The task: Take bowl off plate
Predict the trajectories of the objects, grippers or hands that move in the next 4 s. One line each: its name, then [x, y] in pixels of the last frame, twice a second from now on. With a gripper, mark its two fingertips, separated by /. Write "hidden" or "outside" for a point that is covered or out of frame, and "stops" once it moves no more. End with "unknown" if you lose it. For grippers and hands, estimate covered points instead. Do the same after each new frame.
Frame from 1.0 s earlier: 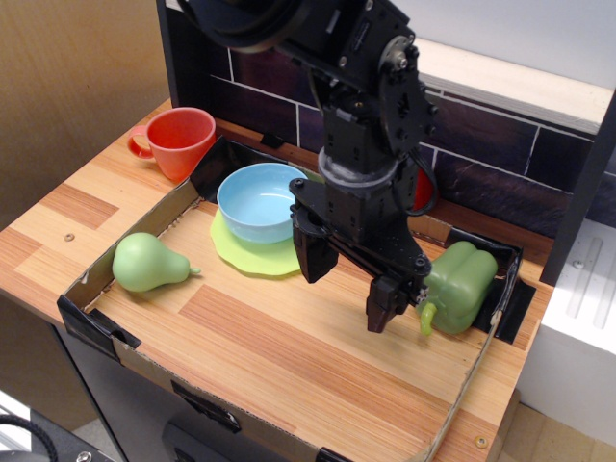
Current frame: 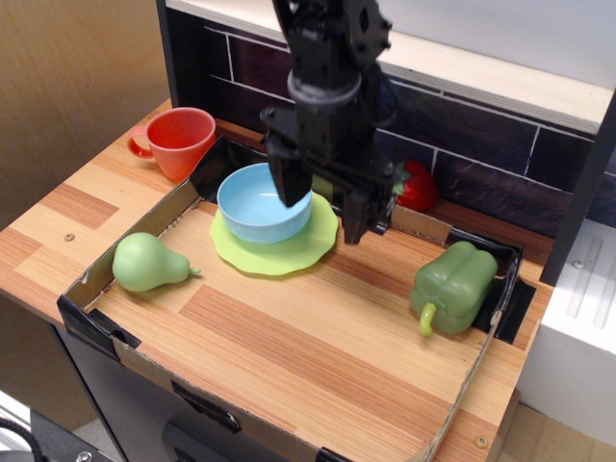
light blue bowl: [265, 203] [265, 203] [265, 203] [264, 202] [262, 201] [275, 251] [314, 343] [339, 371] [339, 373]
black robot gripper: [291, 205]/[352, 242] [285, 212]/[341, 246] [280, 219]/[331, 250] [280, 221]/[319, 246] [284, 219]/[307, 238] [296, 272]/[315, 293] [334, 373]/[352, 399] [343, 386]/[380, 427] [321, 354]/[389, 416]

